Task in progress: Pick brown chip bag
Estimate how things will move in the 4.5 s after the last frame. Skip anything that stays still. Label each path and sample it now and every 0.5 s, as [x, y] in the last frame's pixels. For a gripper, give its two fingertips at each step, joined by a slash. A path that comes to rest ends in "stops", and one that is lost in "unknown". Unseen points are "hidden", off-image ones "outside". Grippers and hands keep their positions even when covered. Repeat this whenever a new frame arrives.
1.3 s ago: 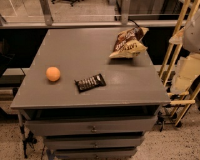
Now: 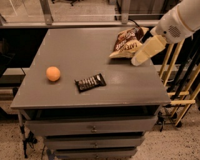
brown chip bag: [129, 43] [129, 43] [129, 43] [129, 43] [129, 43] [129, 43] [127, 43] [124, 39] [122, 31] [121, 25]
robot gripper: [135, 65]/[133, 60] [127, 54]/[125, 49] [120, 44]/[118, 39] [118, 44]/[118, 38] [117, 46]/[118, 38] [120, 47]/[121, 40] [124, 45]/[124, 41] [122, 38]/[122, 35] [122, 30]/[122, 27] [122, 24]/[122, 21]

